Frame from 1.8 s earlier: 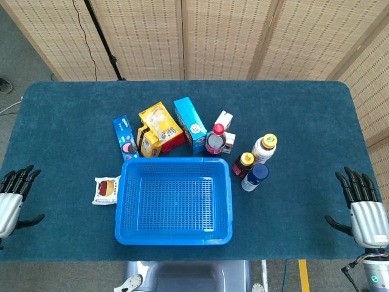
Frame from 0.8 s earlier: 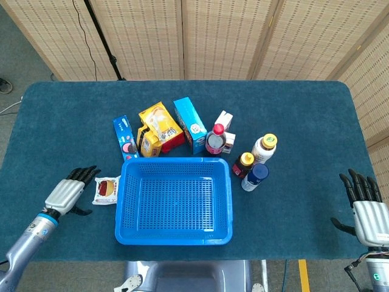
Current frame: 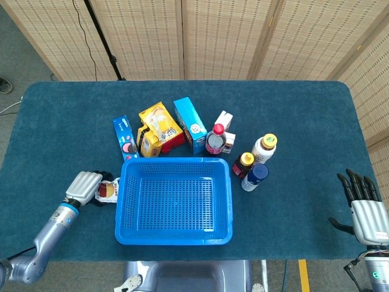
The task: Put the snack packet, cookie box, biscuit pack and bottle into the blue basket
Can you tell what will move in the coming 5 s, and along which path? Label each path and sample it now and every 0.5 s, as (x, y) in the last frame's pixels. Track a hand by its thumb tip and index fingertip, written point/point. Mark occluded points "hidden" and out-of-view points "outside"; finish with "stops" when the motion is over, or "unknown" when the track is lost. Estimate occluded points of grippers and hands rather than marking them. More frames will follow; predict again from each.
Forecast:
white snack packet: (108, 190) (96, 175) (128, 188) (155, 208) (158, 211) stops
blue Oreo cookie box: (126, 140) (126, 140) (126, 140) (126, 140) (126, 140) (126, 140) (126, 140) (126, 140) (126, 140) (124, 143) (116, 141)
left robot hand: (104, 203)/(113, 178) (95, 189)/(98, 161) (124, 203)/(134, 175) (148, 221)/(163, 194) (142, 209)/(152, 169) (112, 179)/(118, 134) (103, 158)/(113, 119) (116, 154)/(130, 119) (120, 155)/(134, 122) (120, 152)/(130, 130) (105, 144)/(114, 124)
right robot hand: (329, 218)/(337, 174) (328, 219)/(335, 175) (328, 218)/(335, 175) (327, 218)/(334, 174) (326, 218)/(333, 174) (323, 217)/(329, 174) (324, 215)/(330, 172) (328, 213)/(336, 170) (328, 212)/(336, 169) (328, 213)/(336, 170) (326, 213)/(333, 170)

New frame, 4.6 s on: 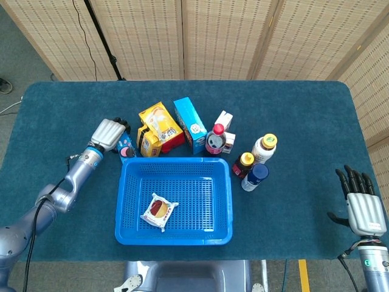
blue Oreo cookie box: (124, 144) (114, 140) (120, 148) (165, 186) (185, 194) (201, 202) (197, 203) stops
left robot hand: (120, 151)/(129, 132) (101, 142)/(110, 122) (108, 152)/(120, 131) (152, 184)/(172, 169) (176, 191)/(198, 175) (193, 194)/(218, 176) (174, 179)/(203, 148) (147, 154)/(168, 118) (142, 150)/(161, 114) (147, 151)/(159, 126) (145, 148)/(151, 129)

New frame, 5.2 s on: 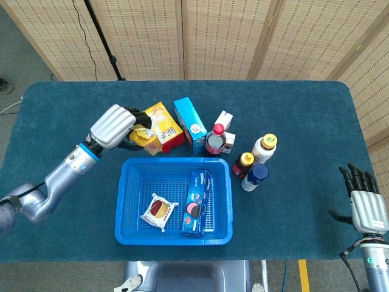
yellow biscuit pack with black stripe: (145, 138) (147, 177) (148, 200) (148, 213) (153, 195) stops
white bottle with blue cap: (255, 177) (255, 177) (255, 177) (255, 177) (255, 177) (255, 177) (255, 177) (255, 177) (255, 177) (258, 183) (263, 182)
left robot hand: (143, 147)/(150, 127) (144, 184)/(154, 165) (144, 207)/(156, 189) (144, 218)/(156, 200) (150, 195)/(173, 164) (105, 177)/(120, 143) (59, 186)/(60, 147) (53, 189)/(53, 150) (53, 187)/(52, 148) (55, 188)/(55, 149) (56, 189)/(56, 150)
right robot hand: (329, 210)/(340, 167) (330, 211)/(341, 167) (331, 211)/(342, 167) (331, 210)/(342, 167) (330, 211)/(340, 167) (323, 209)/(335, 165) (291, 207)/(298, 161) (261, 203)/(260, 162) (254, 193)/(253, 164) (261, 186)/(257, 173) (266, 185)/(262, 174)

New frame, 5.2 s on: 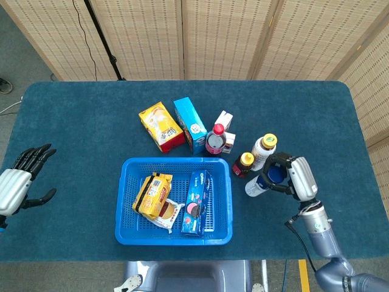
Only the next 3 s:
white bottle with blue cap: (266, 181) (236, 171) (186, 175) (169, 172) (158, 169) (162, 164) (180, 169)
right robot hand: (268, 185)/(264, 173) (236, 179)/(230, 169) (182, 182)/(174, 171) (161, 176)/(152, 165) (150, 172)/(141, 161) (164, 163)/(157, 133) (212, 152)/(207, 111)

